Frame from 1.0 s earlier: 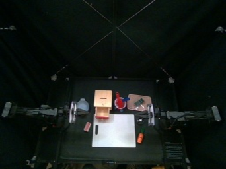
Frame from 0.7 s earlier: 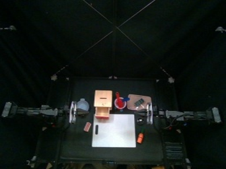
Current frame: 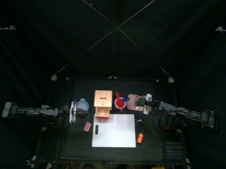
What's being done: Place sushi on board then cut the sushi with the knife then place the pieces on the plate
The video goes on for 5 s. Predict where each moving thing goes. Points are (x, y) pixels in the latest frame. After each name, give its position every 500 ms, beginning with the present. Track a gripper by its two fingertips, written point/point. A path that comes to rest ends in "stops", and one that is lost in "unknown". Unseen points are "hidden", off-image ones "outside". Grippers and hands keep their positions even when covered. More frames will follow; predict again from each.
green sushi roll: (139, 102) (139, 102) hidden hidden hidden hidden hidden (138, 106) (135, 113) (130, 121) (124, 129)
robot's left gripper: (87, 112)/(87, 112) (89, 110)/(89, 111) (89, 108)/(89, 108) (89, 107)/(89, 107) stops
robot's right gripper: (137, 104)/(137, 103) (136, 108)/(138, 100) (139, 109)/(139, 102) (138, 106)/(137, 98) (139, 107)/(137, 100) (139, 107)/(137, 100) (139, 107)/(138, 101) (139, 107)/(140, 101) (135, 117)/(138, 112) (130, 125)/(134, 120) (119, 130)/(124, 128)

